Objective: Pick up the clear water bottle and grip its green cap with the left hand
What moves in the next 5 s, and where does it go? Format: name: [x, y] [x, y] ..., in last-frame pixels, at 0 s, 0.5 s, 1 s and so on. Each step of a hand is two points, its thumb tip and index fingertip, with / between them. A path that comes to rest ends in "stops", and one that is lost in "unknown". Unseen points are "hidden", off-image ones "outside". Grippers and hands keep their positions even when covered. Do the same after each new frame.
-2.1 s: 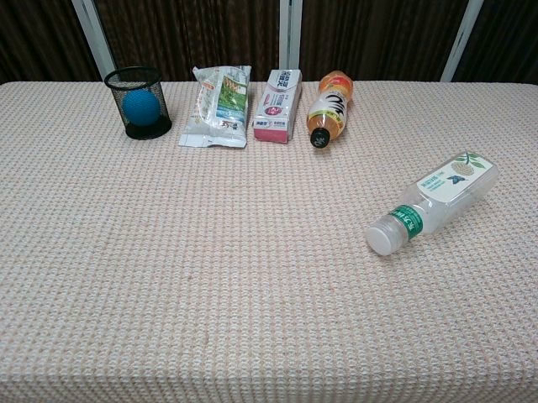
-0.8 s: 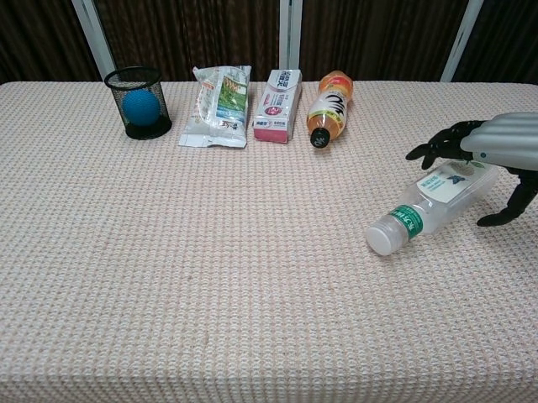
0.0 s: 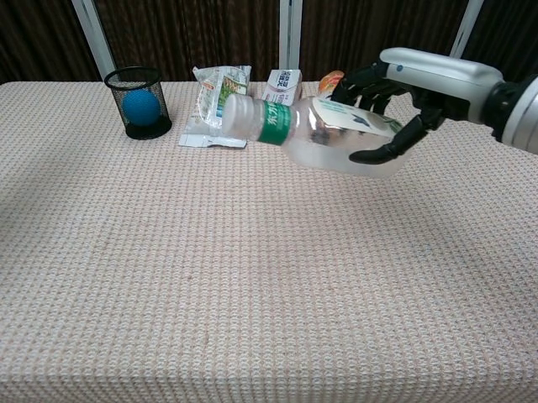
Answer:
clear plastic bottle with green label: [324, 134] [233, 113] [217, 119] [214, 123] [213, 122] [210, 120] [209, 118] [208, 118] [210, 122] stops
white bottle cap: [233, 115] [140, 60] [125, 66] [121, 71] [121, 69] [117, 62] [114, 56] [113, 56] [115, 60] stops
left robot hand: outside [61, 103]/[50, 0] [90, 93]/[80, 0] [104, 88]/[94, 0] [105, 82]/[96, 0] [103, 81]/[96, 0] [107, 76]/[100, 0] [106, 74]/[100, 0] [106, 77]/[100, 0] stops
right robot hand: [350, 157]/[318, 139] [254, 140]/[259, 125] [240, 147]/[245, 132] [235, 151]/[242, 135] [234, 149]/[241, 134] [233, 149]/[239, 134] [231, 149]/[237, 134] [230, 150]/[235, 136] [231, 153]/[236, 140] stops

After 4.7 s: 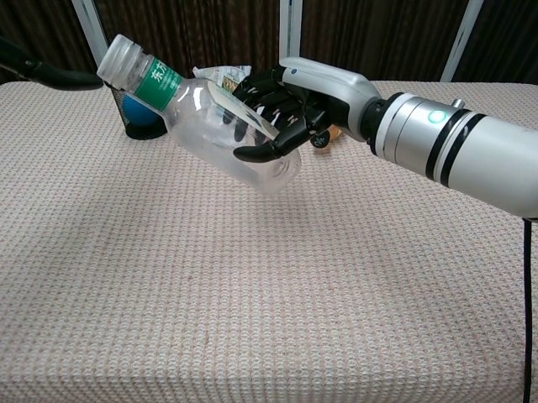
clear plastic bottle with green label: [210, 122] [212, 125] [213, 125] [215, 126] [216, 127] [216, 128] [218, 131] [216, 132] [241, 137] [276, 152] [305, 170]
white bottle cap: [115, 57] [116, 62] [118, 61] [120, 63] [120, 64] [121, 66] [122, 70] [119, 71] [97, 68] [84, 137] [76, 207]
left robot hand: [103, 83]/[99, 0] [107, 76]/[101, 0] [104, 81]/[101, 0] [99, 84]/[105, 0] [101, 84]/[121, 19] [104, 85]/[135, 36] [109, 88]/[139, 49] [107, 89]/[137, 55] [87, 86]/[115, 50] [69, 141]/[102, 87] [55, 196]/[94, 126]
right robot hand: [234, 153]/[238, 140] [234, 156]/[238, 144] [236, 157]/[240, 144] [239, 156]/[243, 144] [239, 157]/[243, 145] [240, 158]/[244, 146] [240, 160]/[244, 148] [239, 161]/[243, 148] [264, 163]/[266, 148] [297, 171]/[288, 147] [332, 177]/[307, 140]

